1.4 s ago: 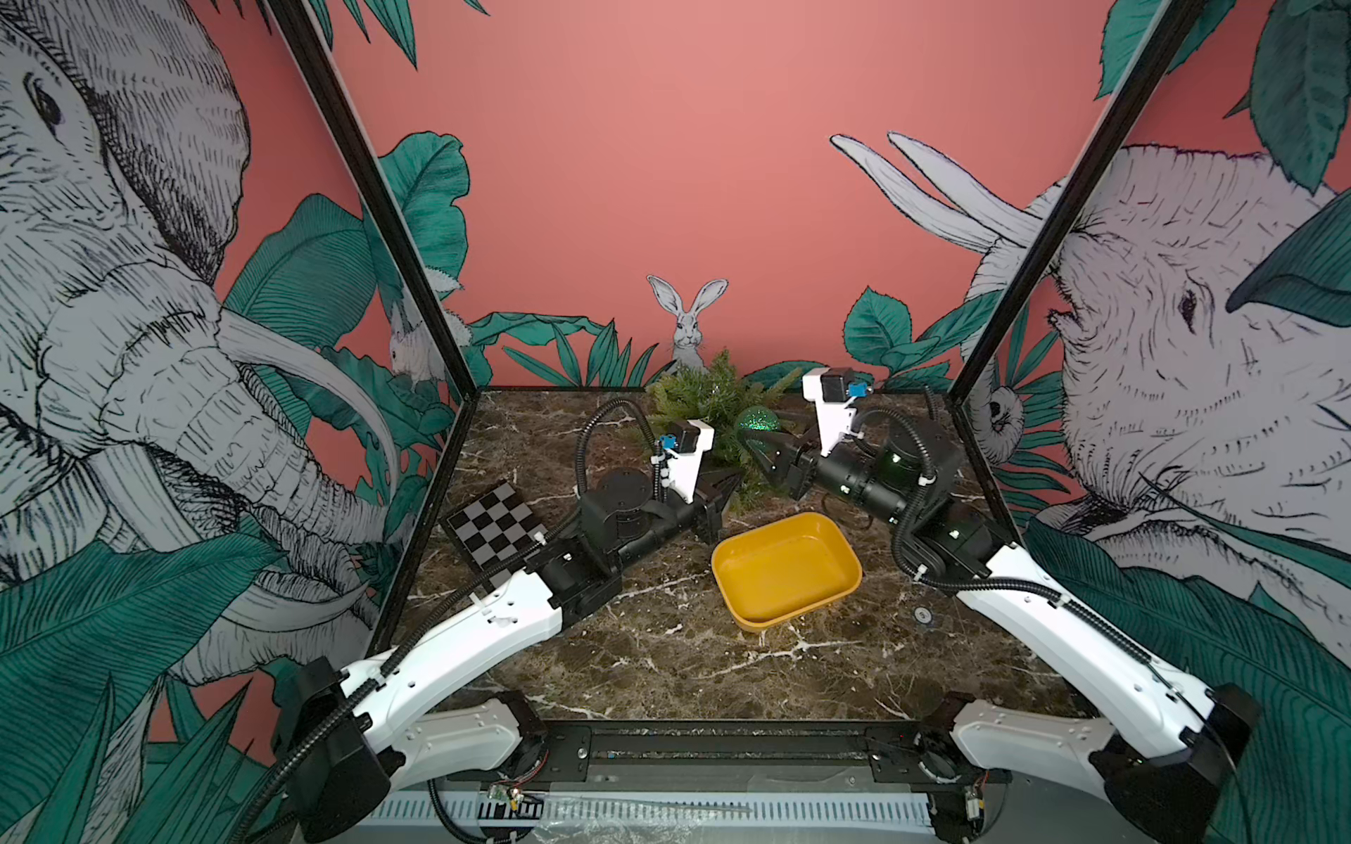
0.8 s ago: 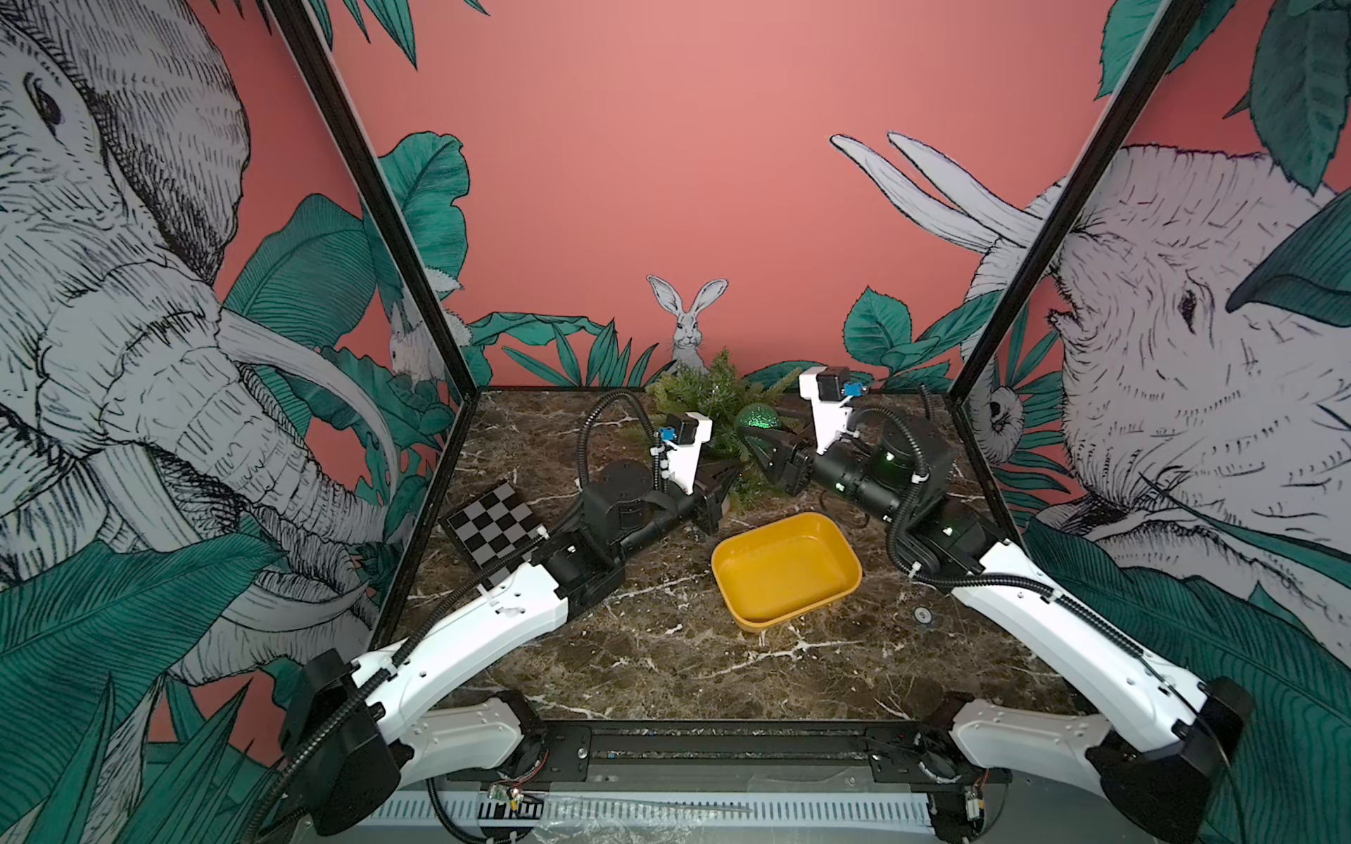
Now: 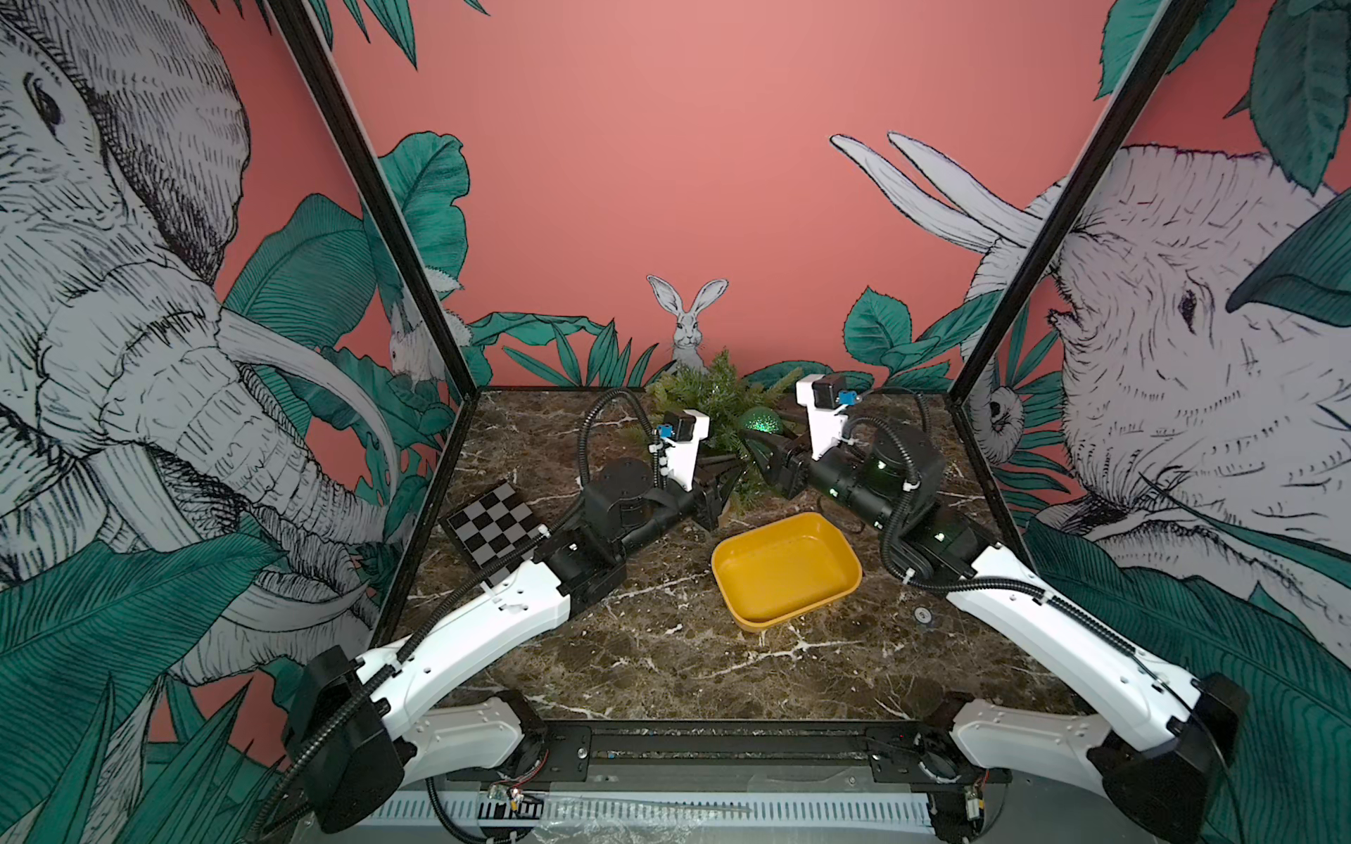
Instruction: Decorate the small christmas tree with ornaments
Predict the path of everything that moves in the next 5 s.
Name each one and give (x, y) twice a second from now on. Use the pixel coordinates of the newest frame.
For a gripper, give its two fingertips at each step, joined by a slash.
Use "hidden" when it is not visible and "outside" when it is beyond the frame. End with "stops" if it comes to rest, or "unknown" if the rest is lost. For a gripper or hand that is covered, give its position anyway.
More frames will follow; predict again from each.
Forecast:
green glitter ball ornament: (760, 426) (773, 435) (773, 441) hidden (745, 490) (747, 502) (751, 513) stops
robot's left gripper: (734, 456)/(743, 461) (733, 455)/(742, 460) (734, 452)/(744, 457) (735, 450)/(745, 455) (735, 451)/(745, 455) (718, 459)/(733, 466) (705, 472)/(723, 481) (692, 482)/(732, 503) (644, 515)/(693, 536) (594, 539)/(649, 538) (522, 519)/(577, 509)
robot's right gripper: (742, 432)/(764, 419) (755, 438)/(777, 424) (754, 444)/(775, 431) (756, 450)/(783, 435) (770, 452)/(797, 436) (787, 461)/(815, 446) (793, 486)/(821, 473) (783, 518)/(824, 496) (796, 567)/(832, 541) (828, 564)/(878, 554) (900, 512)/(958, 529)

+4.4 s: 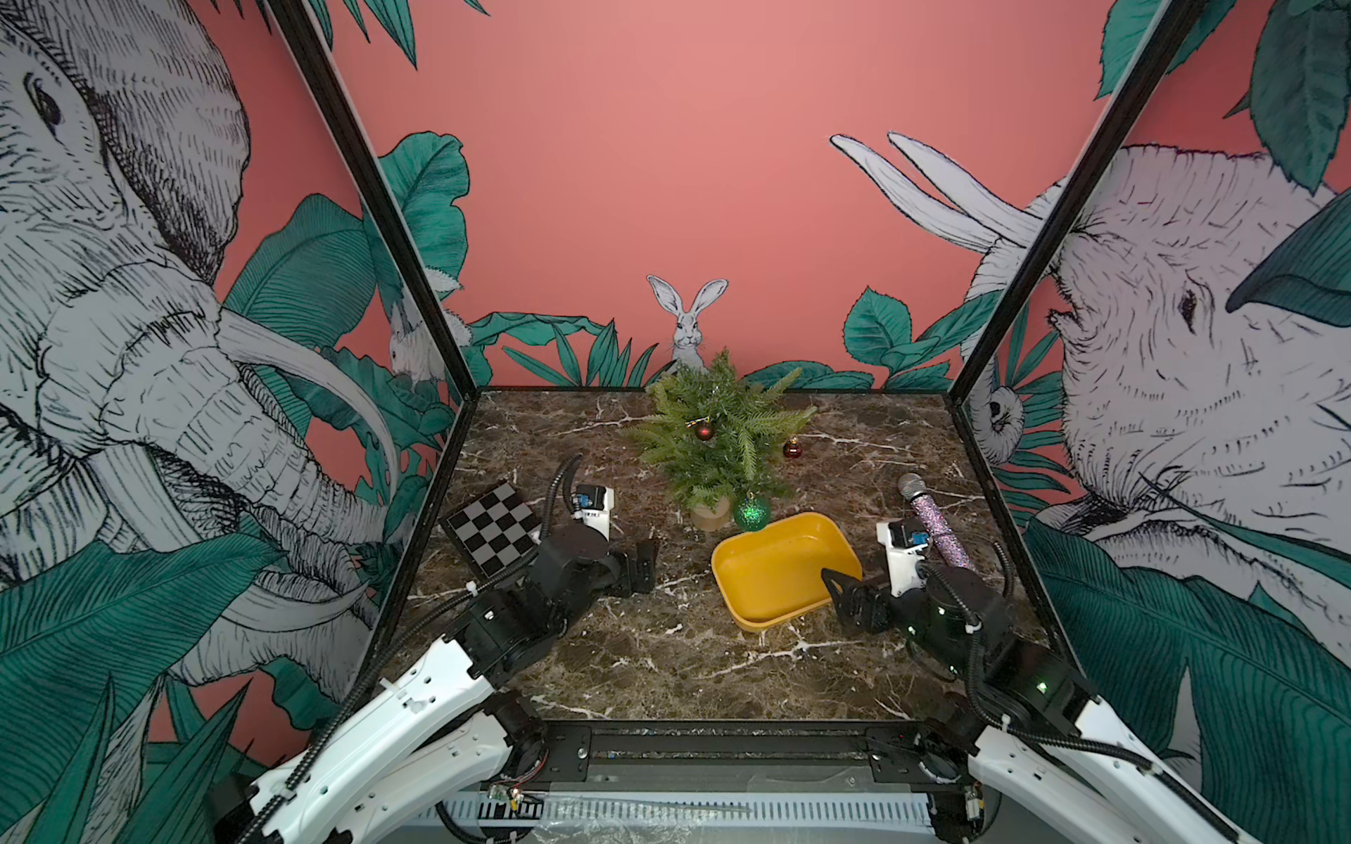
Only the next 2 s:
robot's left gripper: (601, 537)/(656, 540) (532, 525)/(587, 515) (485, 516)/(536, 506) (508, 509)/(559, 505) (513, 505)/(563, 502)
robot's right gripper: (823, 569)/(870, 556) (893, 516)/(951, 532) (909, 517)/(963, 533) (888, 504)/(939, 514) (886, 502)/(937, 510)

